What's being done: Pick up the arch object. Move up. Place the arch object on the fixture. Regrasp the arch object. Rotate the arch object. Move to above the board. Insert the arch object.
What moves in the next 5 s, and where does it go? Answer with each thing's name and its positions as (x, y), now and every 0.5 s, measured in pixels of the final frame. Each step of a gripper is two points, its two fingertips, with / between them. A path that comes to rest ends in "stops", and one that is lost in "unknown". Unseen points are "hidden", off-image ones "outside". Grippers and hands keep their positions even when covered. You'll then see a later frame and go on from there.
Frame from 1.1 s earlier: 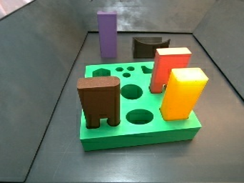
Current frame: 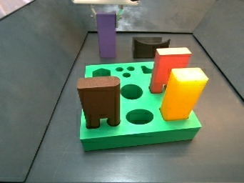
purple arch block: (107, 35) (106, 21) (107, 11) (108, 7) (110, 3) (114, 2) (126, 10) (142, 22) (149, 35) (152, 40) (154, 41)
gripper: (113, 27)/(103, 27) (114, 11)/(102, 11) outside outside outside outside outside (152, 6)/(136, 6) (157, 28)/(142, 28) (160, 31)/(145, 31) (162, 32)/(147, 32)

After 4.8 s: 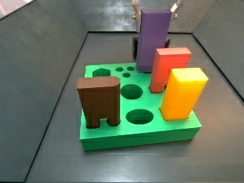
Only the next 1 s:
purple arch block: (153, 41) (155, 41) (159, 44)
gripper: (161, 32)/(146, 32) (163, 32)/(148, 32) (168, 31)/(153, 31)

